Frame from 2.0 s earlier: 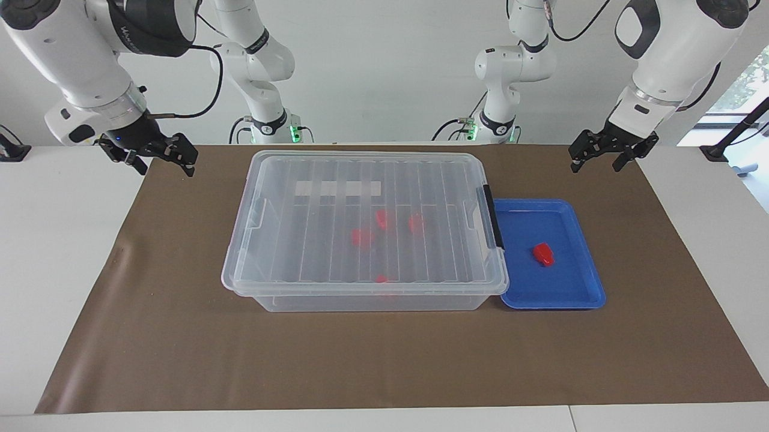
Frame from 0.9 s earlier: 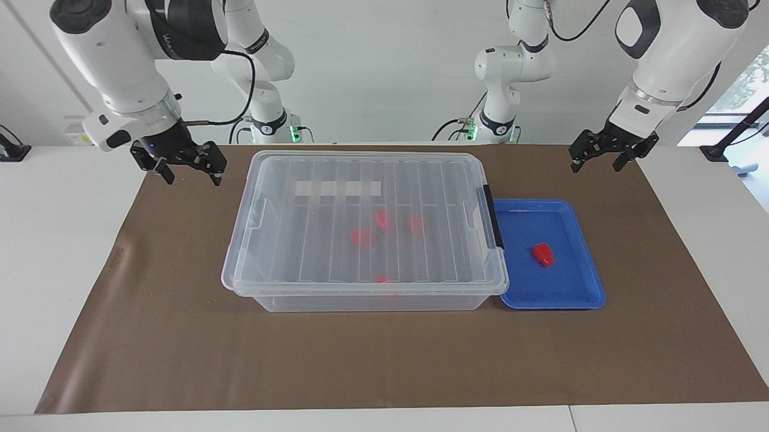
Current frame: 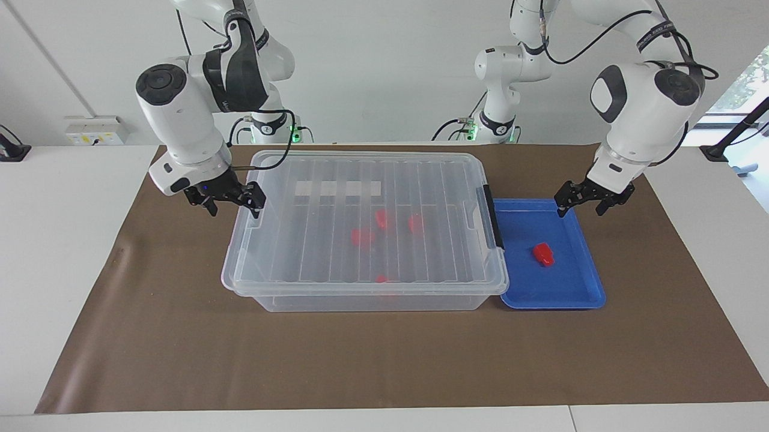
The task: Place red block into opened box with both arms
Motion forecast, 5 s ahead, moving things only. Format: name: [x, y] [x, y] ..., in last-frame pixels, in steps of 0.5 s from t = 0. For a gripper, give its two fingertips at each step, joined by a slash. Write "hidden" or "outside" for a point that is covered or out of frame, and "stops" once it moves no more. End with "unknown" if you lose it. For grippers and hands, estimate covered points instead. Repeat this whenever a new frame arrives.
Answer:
clear plastic lid: [367, 218] [366, 218] [360, 218] [344, 218] [325, 218] [310, 218] [294, 218] [288, 218] stops
red block: [543, 254] [543, 254] [543, 254] [543, 254] [545, 256] [555, 240] [544, 218] [490, 209] [454, 220] [443, 240] [439, 256]
robot's left gripper: [564, 214]/[600, 212] [541, 245]/[572, 241] [529, 255]/[557, 249] [525, 256]/[550, 250] [537, 255]/[547, 252] [546, 238]/[557, 236] [534, 216]/[547, 215] [482, 205]/[495, 206] [445, 219]/[458, 220] [436, 238]/[449, 240] [431, 255]/[443, 256]
robot's right gripper: [216, 213]/[255, 215] [219, 215]/[257, 217] [207, 218]/[244, 219] [183, 219]/[221, 218] [168, 219]/[206, 217] [153, 218]/[192, 215] [136, 217]/[176, 212] [131, 216]/[170, 211] [126, 215]/[166, 211] [121, 210]/[163, 205] [132, 196]/[174, 191]

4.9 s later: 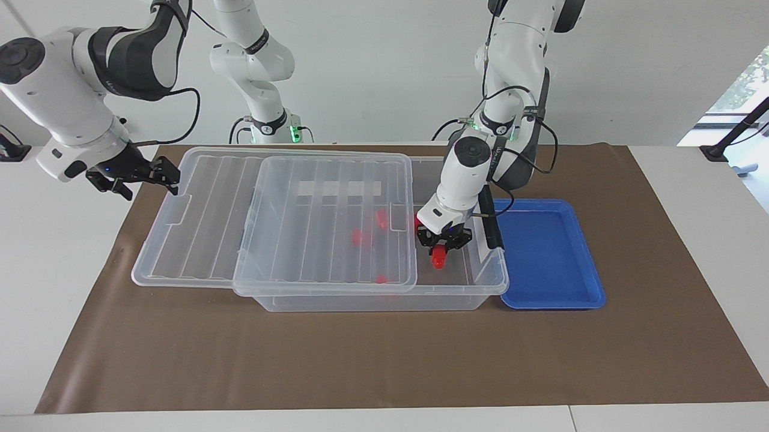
clear plastic lid: [286, 218] [286, 218] [286, 218] [286, 218] [286, 218] [286, 218] [287, 218] [293, 218] [301, 218] [318, 218] [331, 218]
robot's left gripper: [432, 254]/[444, 255] [434, 258]/[445, 259] [430, 258]/[449, 259] [425, 252]/[458, 254] [432, 230]/[467, 233] [468, 211]/[504, 210] [524, 215]/[561, 213] [563, 189]/[603, 189] [579, 166]/[621, 167] stops
robot's right gripper: [131, 196]/[174, 192] [129, 189]/[172, 185] [123, 186]/[167, 182] [119, 189]/[149, 186] [116, 198]/[116, 198] [133, 213]/[133, 213] [150, 218]/[151, 218] [157, 219]/[158, 219] [163, 220]/[164, 220] [185, 222]/[185, 222] [198, 223]/[198, 223]

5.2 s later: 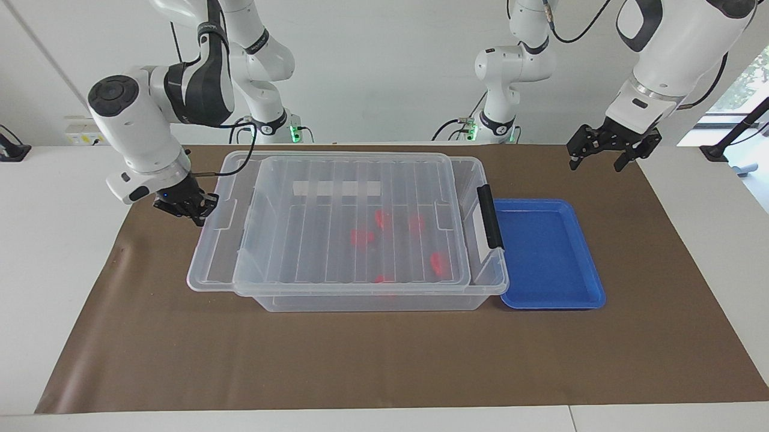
clear plastic lid: [334, 218] [340, 218] [340, 218] [340, 218] [340, 218] [343, 218] [351, 218] [363, 218] stops
robot's right gripper: [201, 223]/[201, 223] [220, 222]/[220, 222] [224, 220]/[224, 221] [179, 222]/[179, 222] [202, 226]/[202, 226] [211, 226]/[211, 226] [219, 226]/[220, 226] [232, 225]/[232, 225] [234, 225]/[235, 225] [223, 211]/[224, 212] [176, 179]/[208, 182]

